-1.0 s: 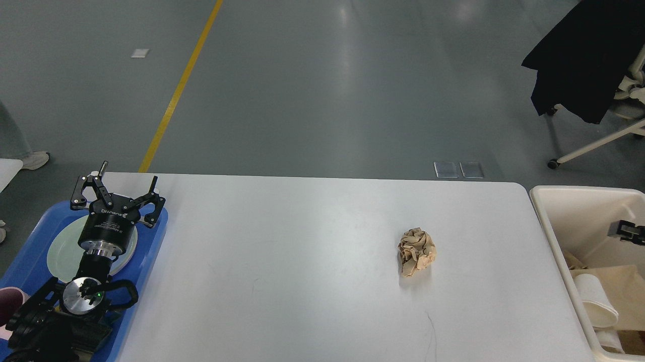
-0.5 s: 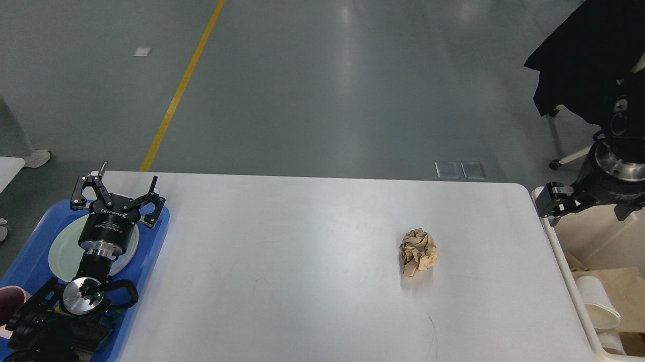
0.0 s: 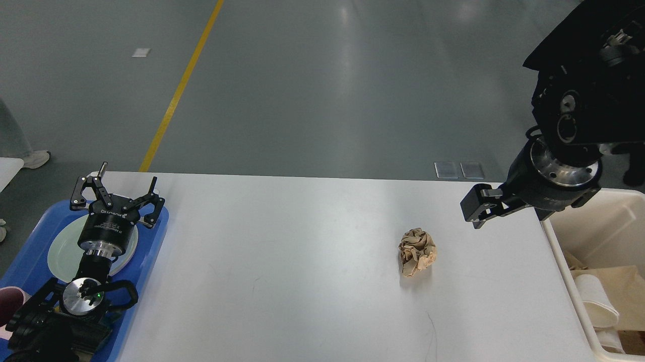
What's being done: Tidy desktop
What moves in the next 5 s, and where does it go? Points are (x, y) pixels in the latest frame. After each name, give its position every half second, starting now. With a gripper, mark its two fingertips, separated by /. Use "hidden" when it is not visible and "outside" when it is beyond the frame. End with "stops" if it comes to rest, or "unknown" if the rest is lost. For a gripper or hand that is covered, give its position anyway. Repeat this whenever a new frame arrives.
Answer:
crumpled brown paper ball: (417, 251) (417, 251) (417, 251) (414, 251) (409, 250) (405, 247) (408, 247) (429, 244) (503, 236) (537, 235) (641, 253)
robot's right gripper: (476, 222)/(535, 213) (429, 209)/(476, 206) (403, 243)/(442, 244) (394, 246)/(432, 248) (394, 244)/(424, 244) (408, 250)/(408, 250) (410, 250)/(410, 250) (438, 244)/(438, 244) (513, 234)/(513, 234) (555, 231)/(555, 231) outside

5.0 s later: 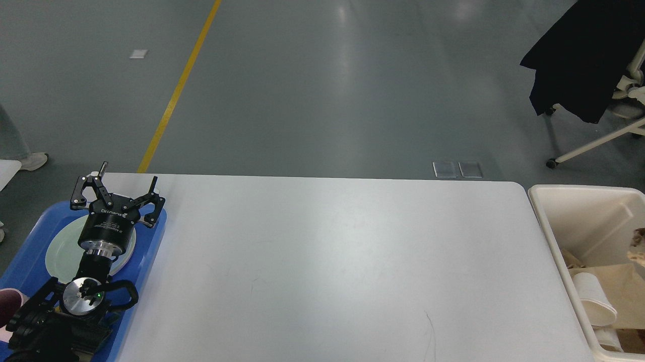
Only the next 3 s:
crumpled brown paper ball: (641, 252) (642, 305) (622, 327) (615, 330) (615, 330) (621, 328) (621, 328)
robot's right gripper: outside outside (636, 331)/(636, 331) (610, 325)/(643, 341) (611, 305)/outside (644, 268)/outside (629, 135)/(599, 171)

